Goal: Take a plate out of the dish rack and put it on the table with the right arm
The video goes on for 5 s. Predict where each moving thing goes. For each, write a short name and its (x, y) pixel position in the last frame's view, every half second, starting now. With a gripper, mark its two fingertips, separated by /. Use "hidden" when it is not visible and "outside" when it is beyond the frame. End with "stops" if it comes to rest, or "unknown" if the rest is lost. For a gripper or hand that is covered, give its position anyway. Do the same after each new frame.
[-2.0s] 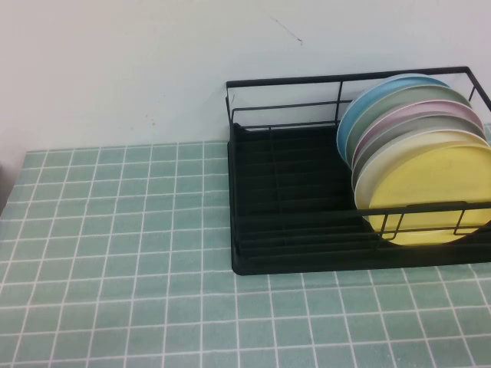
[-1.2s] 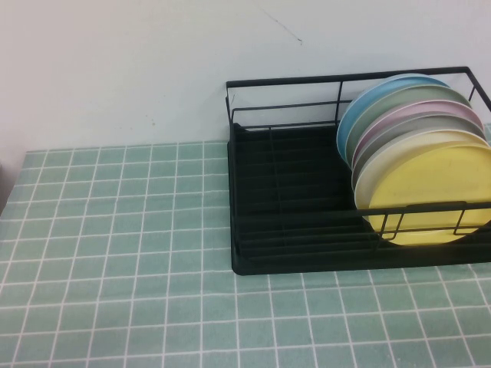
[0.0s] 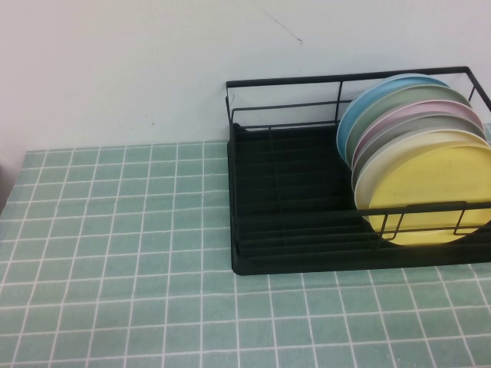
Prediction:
right gripper: outside outside outside outside outside outside outside outside (487, 157)/(489, 150) (479, 158)/(483, 151) (471, 158)/(475, 152)

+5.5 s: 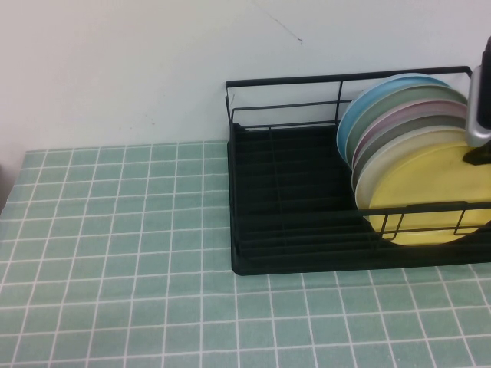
yellow plate: (433, 193) (453, 150) (454, 187) (449, 245) (445, 303) (417, 308) (405, 308) (402, 316) stops
right gripper: (463, 159)/(467, 153) outside outside outside outside (463, 320)/(464, 325) (456, 319)/(458, 324) (455, 315)/(459, 323) (482, 310)/(486, 320) outside outside

